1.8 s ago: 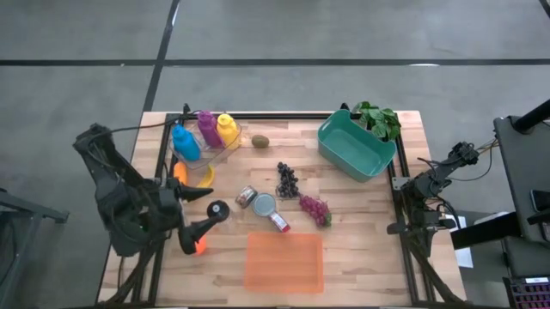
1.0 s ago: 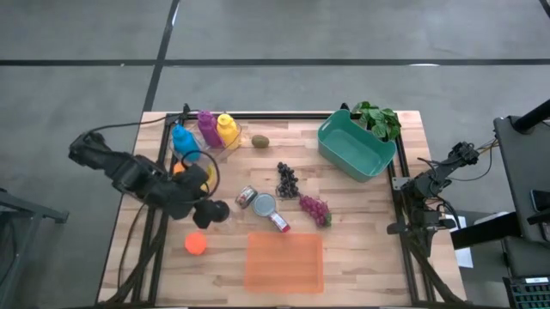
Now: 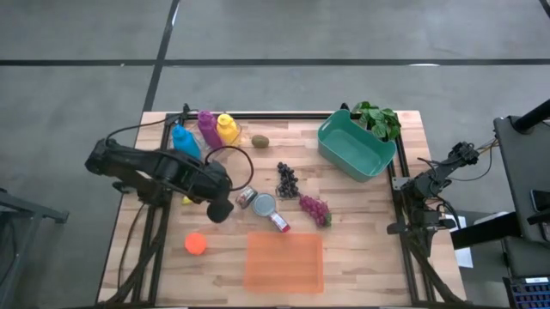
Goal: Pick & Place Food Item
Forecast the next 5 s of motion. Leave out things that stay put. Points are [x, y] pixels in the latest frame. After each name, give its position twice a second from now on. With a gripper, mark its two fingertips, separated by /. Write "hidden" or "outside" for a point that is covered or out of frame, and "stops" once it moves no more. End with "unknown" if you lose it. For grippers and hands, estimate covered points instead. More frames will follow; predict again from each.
clear bottle with black cap: [220, 213] hidden hidden hidden hidden hidden hidden [223, 199] [219, 186] [211, 162] [203, 147]
robot's left gripper: [206, 190]/[223, 207] [208, 193]/[225, 211] [210, 199]/[226, 217] [211, 203]/[226, 221] [213, 202]/[228, 220] [214, 204]/[225, 219] [212, 204]/[224, 218] [208, 191]/[220, 206] [202, 173]/[214, 187] [185, 153]/[199, 162] [180, 138]/[193, 147]

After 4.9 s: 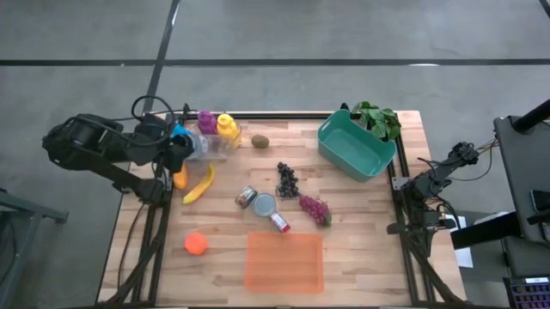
clear bottle with black cap: [204, 147] [201, 148] [198, 149] [196, 150] stops
robot's left gripper: [180, 140]/[194, 149] [179, 138]/[194, 147] [178, 142]/[194, 149] [177, 147]/[193, 152] [174, 148]/[191, 152] [172, 147]/[190, 150] [170, 145]/[188, 146] [174, 146]/[192, 147] [177, 146]/[195, 148] [180, 147]/[198, 149] [183, 148]/[201, 150]

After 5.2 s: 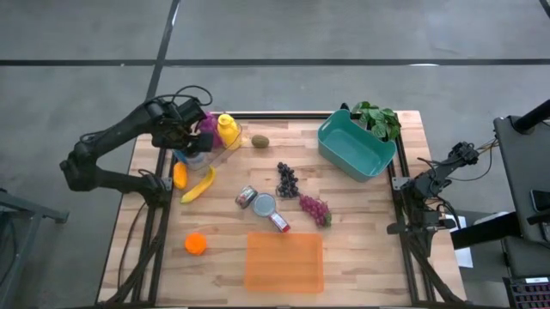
robot's left gripper: [182, 148]/[202, 150] [182, 148]/[203, 150] [178, 143]/[200, 145] [180, 144]/[201, 146] [194, 140]/[213, 149] [188, 181]/[204, 196] [177, 216]/[193, 231] [182, 225]/[199, 238] [185, 234]/[202, 245] [187, 235]/[203, 247] [188, 237]/[205, 249]

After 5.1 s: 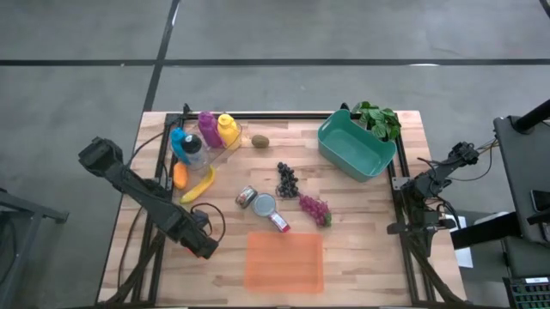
orange fruit: [196, 244] [196, 244] [200, 240] [222, 236] [249, 236] [260, 243] [261, 253] stops
robot's left gripper: [188, 239]/[205, 250] [189, 241]/[202, 250] [190, 243]/[202, 252] [222, 231]/[230, 244] [250, 230]/[252, 245] [261, 241]/[264, 256] [259, 249]/[262, 264] stops

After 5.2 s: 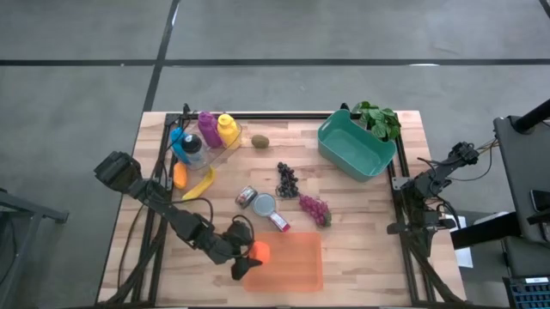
orange fruit: [259, 252] [259, 251] [259, 250] [259, 249] [268, 247] [277, 246] stops
robot's left gripper: [258, 246]/[261, 264] [258, 245]/[261, 263] [258, 245]/[262, 263] [257, 242]/[261, 260] [257, 242]/[262, 261] [259, 245]/[262, 266] [247, 233]/[246, 255] [228, 213]/[235, 228] [194, 195]/[212, 198] [186, 189]/[205, 190] [178, 181]/[197, 184]

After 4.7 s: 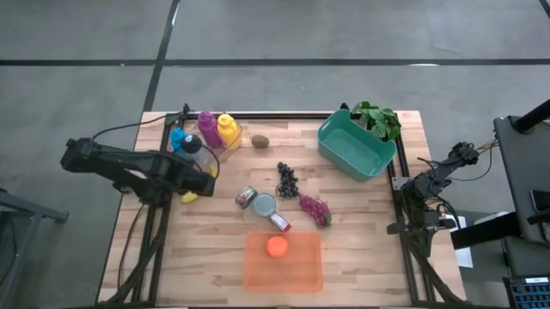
robot's left gripper: [182, 187]/[202, 189] [178, 178]/[197, 184] [175, 180]/[193, 185] [179, 172]/[195, 179] [179, 179]/[196, 183] [185, 178]/[204, 182] [195, 181]/[213, 187] [188, 196]/[207, 194] [189, 207]/[206, 200] [182, 204]/[199, 194] [180, 198]/[196, 190]

